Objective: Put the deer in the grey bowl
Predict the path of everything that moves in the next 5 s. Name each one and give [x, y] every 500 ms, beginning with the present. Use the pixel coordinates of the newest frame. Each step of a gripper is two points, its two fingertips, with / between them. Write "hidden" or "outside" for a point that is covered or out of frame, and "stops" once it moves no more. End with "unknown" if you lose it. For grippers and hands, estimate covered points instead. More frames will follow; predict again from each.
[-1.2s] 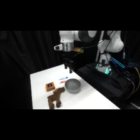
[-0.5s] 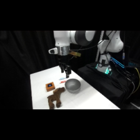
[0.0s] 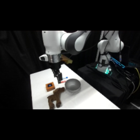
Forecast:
gripper: [55, 77]/[59, 83] [54, 81]/[58, 88] [53, 84]/[57, 90] [54, 85]/[56, 90] [55, 86]/[58, 91] [56, 86]/[59, 91] [58, 87]/[61, 92] [59, 87]/[62, 92] [60, 89]/[61, 91] [60, 90]/[61, 91] [59, 88]/[60, 89]

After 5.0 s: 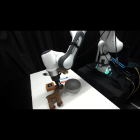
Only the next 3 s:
brown plush deer: [55, 96] [58, 89] [62, 82] [67, 79] [69, 82] [68, 86] [68, 86]
gripper: [59, 88]/[60, 89] [61, 80]/[61, 81] [64, 73]/[65, 74] [69, 71]/[70, 72] [72, 73]/[74, 75] [71, 73]/[75, 77] [69, 71]/[74, 75]

